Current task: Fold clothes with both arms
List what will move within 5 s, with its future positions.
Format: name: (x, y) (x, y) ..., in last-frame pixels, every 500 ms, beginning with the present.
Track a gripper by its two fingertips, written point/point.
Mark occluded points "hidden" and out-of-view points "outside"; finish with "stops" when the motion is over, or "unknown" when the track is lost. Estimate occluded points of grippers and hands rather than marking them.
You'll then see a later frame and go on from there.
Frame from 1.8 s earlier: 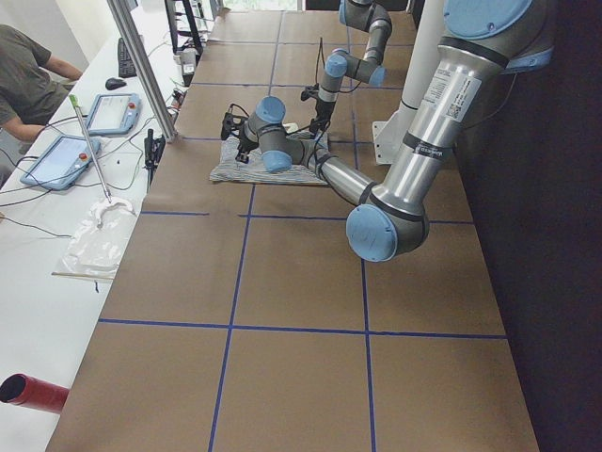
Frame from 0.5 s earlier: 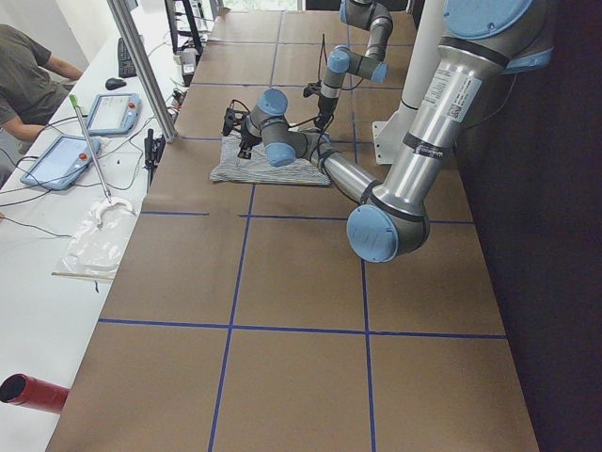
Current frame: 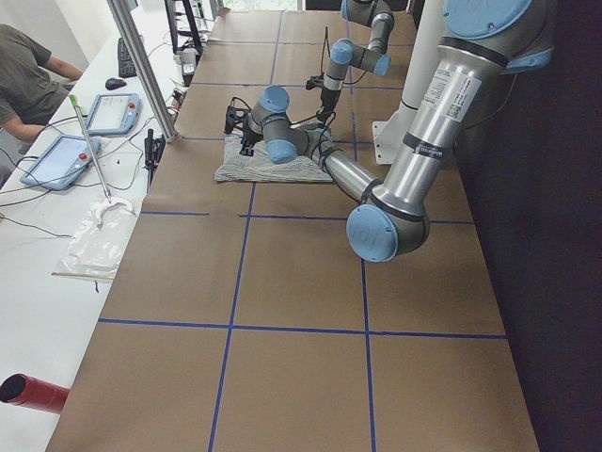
striped shirt: (276, 155) (279, 154) (281, 152) (283, 151) (283, 151) (283, 151) (285, 150) (290, 146) (284, 148) (274, 151) (270, 152)
robot's left gripper: (244, 153)/(245, 143) (272, 150)/(271, 138) (320, 163)/(316, 151) (332, 173)/(328, 161) (338, 176)/(334, 164) (341, 175)/(338, 167) (339, 170)/(339, 170) (343, 144)/(343, 144) (318, 127)/(317, 127) (268, 144)/(268, 144) (218, 171)/(218, 165)
robot's right gripper: (322, 128)/(323, 128) (324, 125)/(324, 125) (325, 122)/(325, 122) (325, 122)/(325, 121) (325, 122)/(325, 122) (325, 122)/(326, 122) (325, 122)/(325, 121) (330, 111)/(331, 111) (302, 104)/(302, 104) (262, 116)/(263, 116) (237, 121)/(243, 119)

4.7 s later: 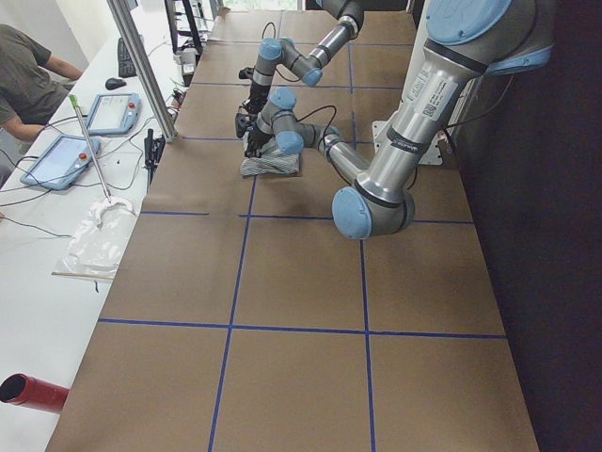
striped shirt: (271, 153) (270, 152) (270, 152) (269, 152) (268, 152) (264, 153) (259, 152) stops
robot's left gripper: (249, 156)/(249, 155) (212, 171)/(214, 163) (232, 153)/(232, 150) (273, 143)/(273, 143) (270, 152)/(270, 152) (237, 160)/(237, 159) (212, 156)/(212, 156) stops
robot's right gripper: (253, 122)/(254, 122) (231, 116)/(241, 113) (231, 109)/(245, 105) (235, 108)/(249, 105) (236, 108)/(250, 105) (241, 109)/(254, 106) (250, 119)/(263, 115) (262, 131)/(269, 129) (254, 127)/(255, 127) (241, 128)/(252, 126) (241, 127)/(253, 125)

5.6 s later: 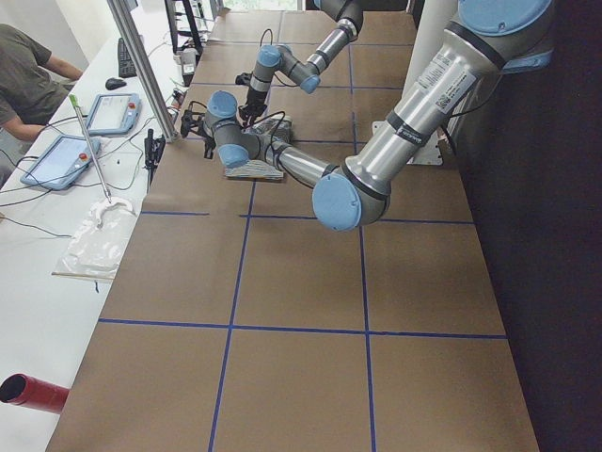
robot's left gripper: (209, 153)/(209, 153) (209, 152)/(209, 151) (210, 148)/(210, 148) (211, 150)/(211, 150) (220, 166)/(220, 166) (207, 190)/(207, 189) (180, 223)/(187, 215) (216, 265)/(229, 239) (235, 292)/(247, 262) (254, 299)/(261, 267) (255, 295)/(264, 264)
robot's right gripper: (246, 128)/(252, 126) (248, 126)/(248, 126) (242, 120)/(242, 120) (234, 116)/(241, 114) (232, 88)/(244, 83) (241, 44)/(246, 37) (255, 14)/(255, 6) (271, 12)/(270, 4) (281, 16)/(281, 8) (287, 19)/(287, 11) (288, 19)/(287, 12)

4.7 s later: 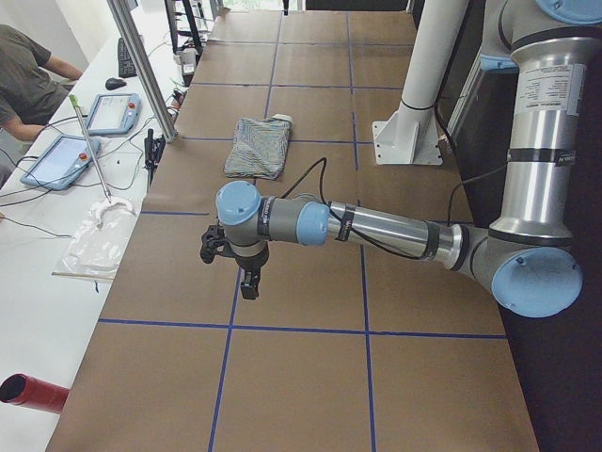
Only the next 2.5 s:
robot's left gripper: (255, 295)/(262, 264) (255, 300)/(265, 268) (256, 310)/(268, 278) (256, 311)/(267, 279) (255, 310)/(267, 278) (253, 307)/(265, 275)

